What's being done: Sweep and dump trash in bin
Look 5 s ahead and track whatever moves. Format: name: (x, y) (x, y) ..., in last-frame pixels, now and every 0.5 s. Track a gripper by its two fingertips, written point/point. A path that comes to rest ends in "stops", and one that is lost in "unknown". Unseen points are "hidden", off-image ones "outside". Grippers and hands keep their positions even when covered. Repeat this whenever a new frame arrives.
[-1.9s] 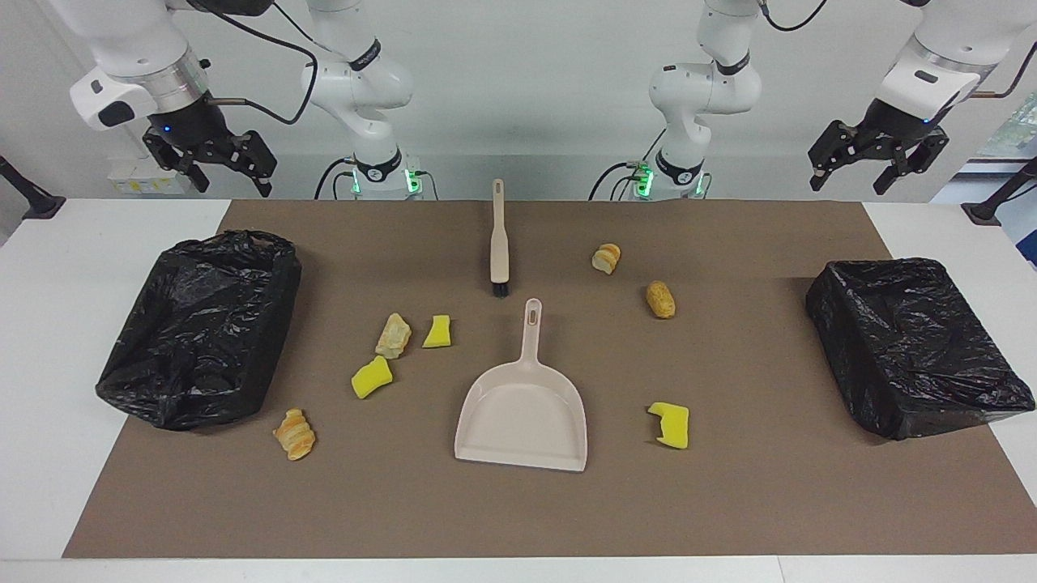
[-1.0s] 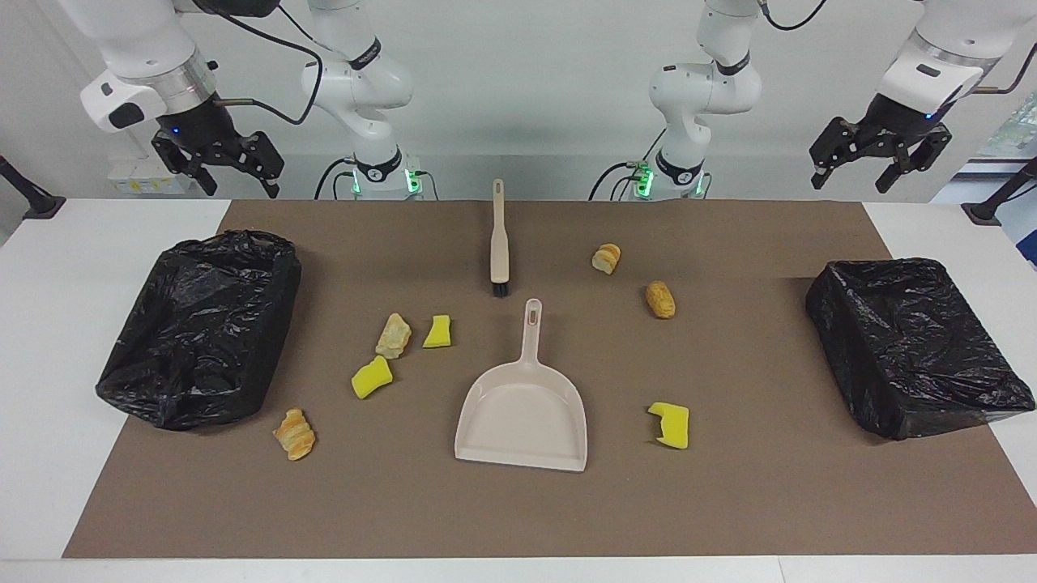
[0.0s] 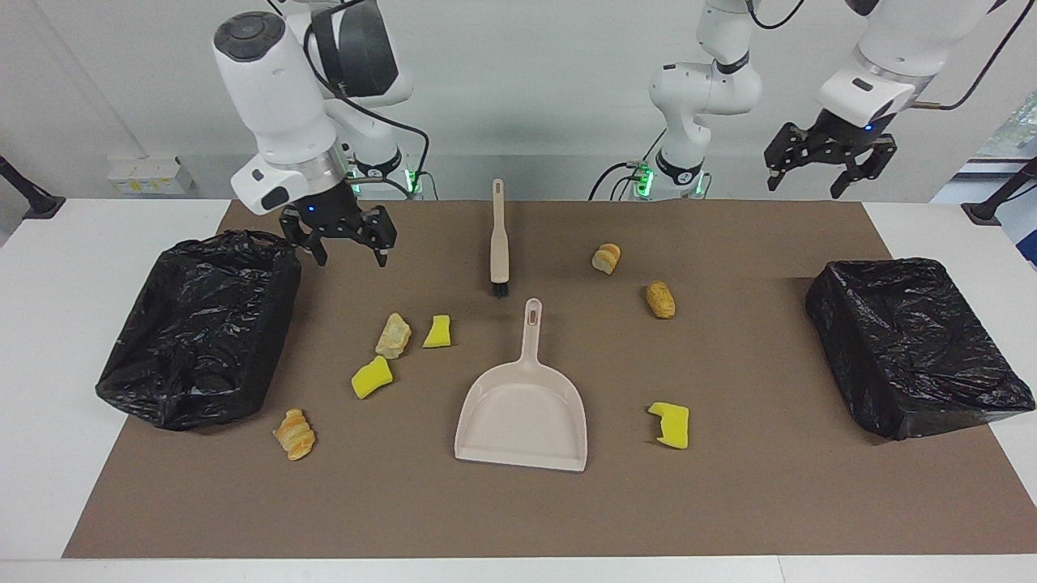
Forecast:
beige dustpan: (522, 405) (522, 405) (522, 405) (522, 405) (522, 405) (518, 415) (483, 424) (468, 413) (473, 388) (482, 366) (508, 318)
beige hand brush: (499, 241) (499, 241) hidden hidden (499, 241) hidden (501, 243) (519, 260) (560, 297) (610, 337) (726, 419)
robot's left gripper: (682, 193)/(734, 198) (594, 194)/(640, 198) (542, 202)/(584, 206) (516, 215)/(556, 219) (497, 207)/(535, 213) (490, 211)/(526, 217) (494, 217)/(518, 221) (504, 227)/(514, 229) (570, 275)/(581, 277) (676, 346)/(689, 350) (774, 395)/(789, 402)
robot's right gripper: (392, 299)/(444, 304) (441, 330)/(491, 334) (492, 324)/(539, 328) (504, 331)/(545, 334) (517, 330)/(545, 331) (520, 332)/(536, 332) (457, 345)/(473, 342) (401, 339)/(417, 332) (399, 321)/(413, 310) (415, 306)/(423, 292) (446, 281)/(451, 268)

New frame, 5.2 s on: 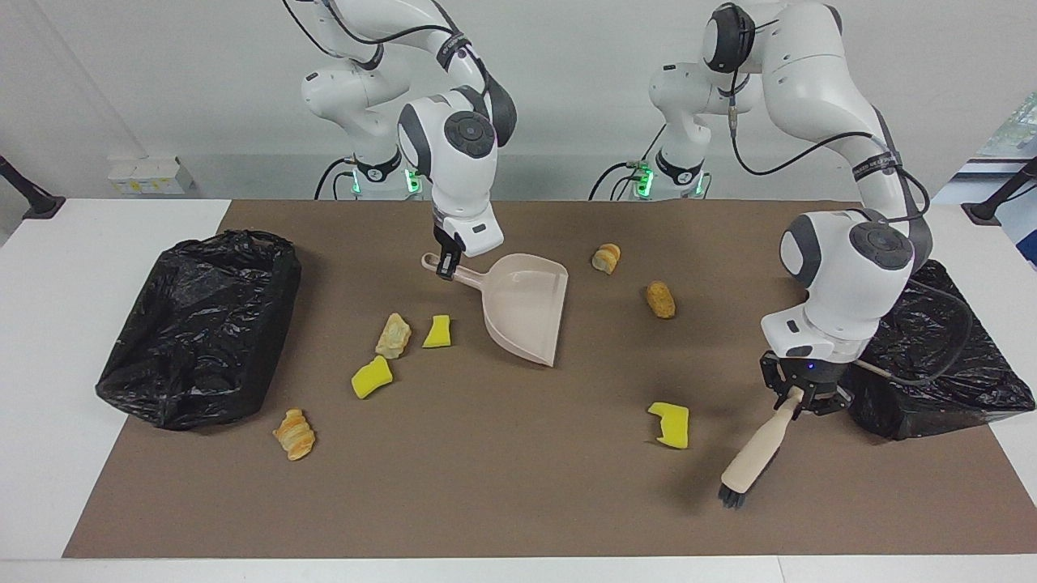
beige hand brush: (763, 445) (712, 441) (697, 386) (660, 338) (655, 302) (685, 276) (687, 265) (671, 277) (658, 297) (635, 302) (607, 287)
notched yellow sponge piece: (671, 424) (671, 424) (651, 382) (617, 339) (597, 323) (599, 324) (599, 324) (599, 324) (599, 324) (597, 324) (572, 321)
brown oval nugget: (659, 300) (659, 300) (659, 300) (659, 300) (659, 300) (659, 300) (659, 300) (655, 301) (639, 308) (617, 308) (589, 299)
robot's left gripper: (781, 409)/(795, 417) (734, 411)/(745, 420) (723, 360)/(733, 369) (663, 300)/(672, 308) (670, 258)/(682, 261) (676, 235)/(687, 232) (666, 237)/(676, 233) (654, 251)/(664, 249) (650, 269)/(661, 269) (629, 268)/(641, 270) (573, 243)/(584, 245)

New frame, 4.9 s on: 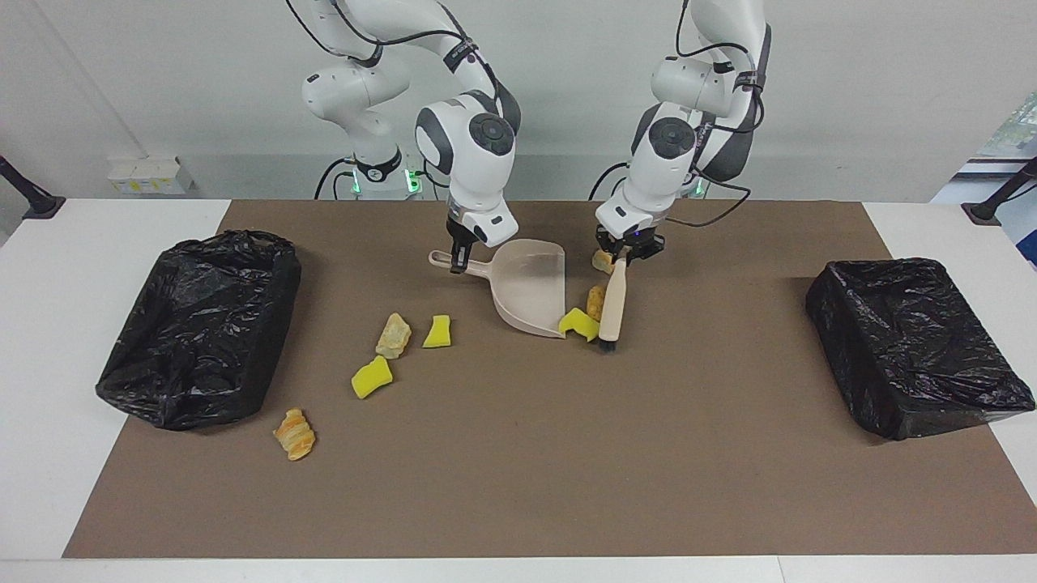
beige dustpan: (520, 283) (520, 284) (522, 281) (526, 268) (524, 267) (523, 266) (518, 268) (514, 270) (489, 269) (420, 280) (317, 288)
beige hand brush: (616, 293) (572, 248) (602, 224) (622, 220) (607, 240) (598, 253) (562, 254) (560, 254) (616, 279) (630, 286) (596, 268)
notched yellow sponge piece: (580, 324) (530, 306) (532, 302) (539, 291) (537, 289) (536, 288) (515, 276) (506, 273) (480, 272) (410, 283) (304, 288)
brown oval nugget: (596, 303) (553, 277) (554, 273) (557, 262) (555, 260) (554, 259) (536, 247) (531, 244) (510, 243) (447, 252) (354, 259)
small croissant piece: (606, 258) (606, 258) (606, 258) (603, 260) (590, 269) (581, 276) (545, 271) (532, 270) (506, 267) (443, 278) (343, 286)
robot's left gripper: (580, 247)/(591, 249) (571, 215)/(583, 217) (599, 186)/(610, 184) (598, 194)/(607, 189) (582, 218)/(590, 213) (568, 242)/(578, 240) (539, 225)/(549, 225) (565, 230)/(576, 229) (605, 250)/(616, 248) (616, 255)/(627, 253) (579, 236)/(590, 235)
robot's right gripper: (455, 273)/(457, 261) (454, 273)/(456, 261) (456, 274)/(457, 263) (461, 264)/(461, 253) (460, 264)/(460, 252) (459, 264)/(459, 252) (454, 265)/(454, 254) (449, 266)/(450, 255) (421, 262)/(423, 250) (340, 274)/(344, 261) (222, 267)/(231, 254)

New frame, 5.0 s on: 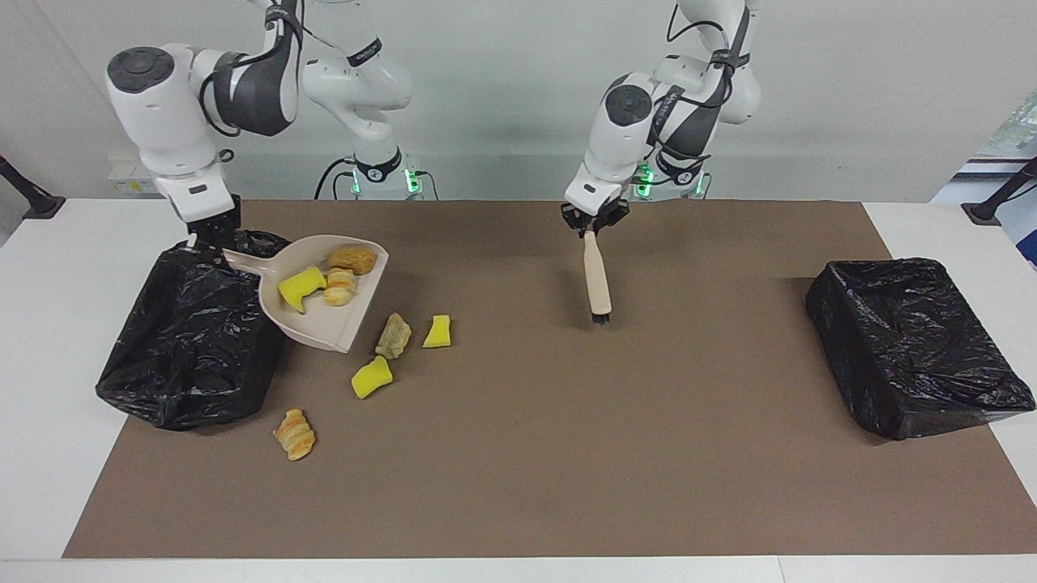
beige dustpan: (314, 288) (189, 283) (147, 294) (137, 286) (126, 255) (192, 283) (272, 323) (386, 345) (471, 357) (539, 360) (559, 361)
beige hand brush: (595, 267) (534, 231) (536, 225) (536, 229) (533, 230) (533, 228) (533, 228) (533, 228) (533, 228) hidden (533, 228)
notched yellow sponge piece: (301, 288) (176, 280) (147, 293) (207, 307) (211, 317) hidden hidden (211, 317) stops
brown oval nugget: (352, 259) (234, 256) (200, 272) (219, 277) (214, 279) hidden (215, 277) stops
small croissant piece: (340, 287) (218, 283) (186, 297) (234, 308) (245, 311) (245, 311) hidden (245, 311) stops
robot's left gripper: (577, 235)/(588, 234) (520, 204)/(530, 204) (522, 201)/(532, 201) (523, 205)/(533, 205) (526, 209)/(552, 208) (546, 218)/(584, 216) (606, 232)/(650, 234) (690, 236)/(742, 240) (759, 229)/(817, 229) (784, 231)/(843, 231) (796, 227)/(855, 230)
robot's right gripper: (219, 266)/(228, 253) (84, 245)/(96, 233) (41, 256)/(53, 243) (31, 247)/(41, 233) (5, 208)/(16, 193) (92, 233)/(106, 220) (212, 251)/(230, 243) (360, 266)/(377, 262) (471, 281)/(486, 279) (540, 293)/(555, 292) (529, 288)/(562, 286)

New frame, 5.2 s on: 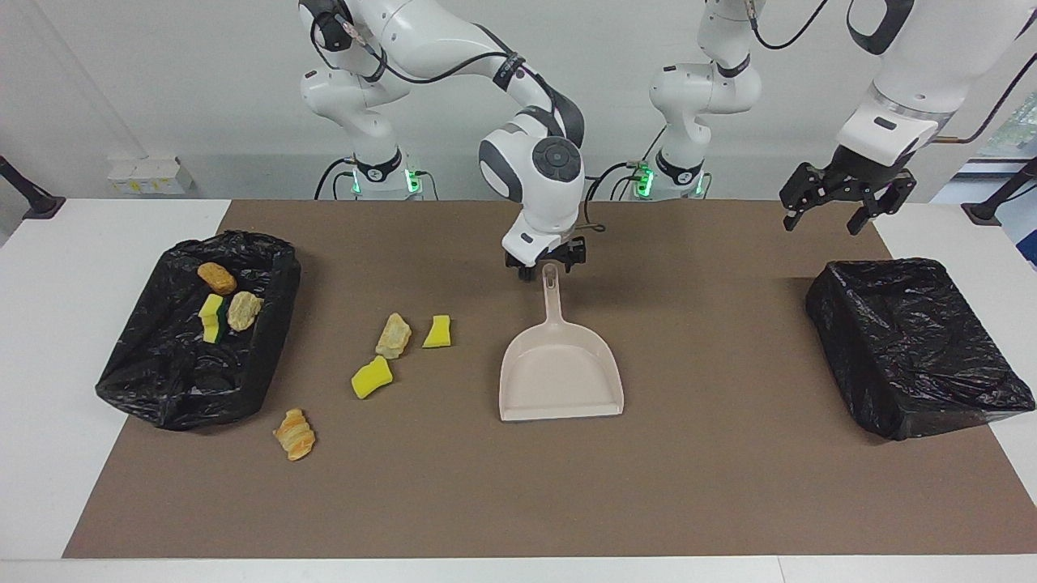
beige dustpan: (559, 361) (559, 361) (559, 361) (559, 361) (559, 361) (559, 361) (559, 361) (565, 362) (574, 363) (571, 359) (554, 335)
beige hand brush: (533, 228) (533, 228) (533, 228) (533, 228) (525, 233) (479, 250) (432, 270) (371, 315) (293, 378) (275, 394) (295, 399)
robot's left gripper: (793, 227)/(852, 229) (789, 223)/(848, 227) (777, 228)/(836, 233) (691, 269)/(746, 276) (594, 290)/(641, 293) (551, 306)/(595, 307) (535, 303)/(578, 304) (550, 306)/(564, 306) (578, 303)/(593, 306) (594, 292)/(606, 299) (592, 275)/(601, 284)
robot's right gripper: (523, 275)/(565, 273) (525, 218)/(565, 218) (518, 195)/(554, 200) (523, 192)/(556, 200) (536, 203)/(546, 205) (492, 216)/(502, 218) (410, 246)/(422, 248) (326, 291)/(339, 292) (274, 334)/(288, 336) (268, 352)/(282, 354) (314, 347)/(327, 348)

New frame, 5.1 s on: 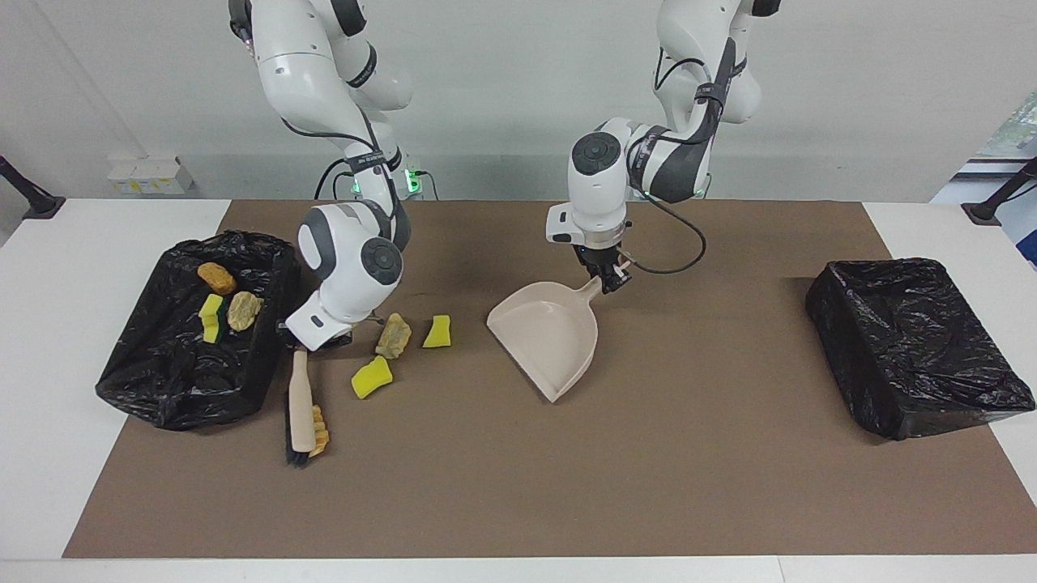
beige dustpan: (551, 330) (546, 310) (546, 307) (548, 306) (559, 311) (571, 317) (595, 312) (602, 318) (595, 319) (593, 309) (593, 306)
beige hand brush: (300, 400) (386, 354) (441, 337) (490, 320) (509, 300) (480, 282) (451, 280) (465, 286) (488, 294) (524, 287) (549, 280)
striped croissant piece: (314, 431) (396, 386) (454, 370) (509, 356) (546, 354) (555, 362) (569, 354) (575, 358) (568, 358) (572, 344) (583, 340)
pale-bottomed croissant piece: (392, 335) (416, 313) (466, 300) (508, 289) (523, 289) (528, 300) (517, 317) (510, 325) (519, 325) (550, 317) (577, 308)
yellow sponge chunk: (371, 377) (411, 346) (464, 331) (515, 318) (550, 311) (562, 320) (585, 314) (592, 319) (586, 320) (592, 312) (604, 314)
yellow sponge wedge: (438, 332) (439, 332) (489, 317) (534, 302) (557, 288) (569, 295) (598, 291) (606, 297) (600, 299) (599, 291) (599, 290)
robot's left gripper: (591, 272)/(600, 281) (594, 268)/(603, 277) (597, 267)/(604, 277) (598, 267)/(606, 277) (613, 276)/(622, 286) (622, 282)/(630, 292) (662, 286)/(669, 298) (666, 294)/(672, 306) (659, 302)/(663, 314) (654, 290)/(657, 302) (653, 289)/(657, 300)
robot's right gripper: (322, 342)/(335, 343) (385, 312)/(397, 314) (445, 301)/(456, 303) (485, 284)/(496, 283) (496, 256)/(507, 253) (453, 241)/(465, 239) (448, 243)/(461, 242) (461, 244)/(472, 244) (474, 260)/(485, 259) (513, 256)/(523, 254) (531, 248)/(541, 244)

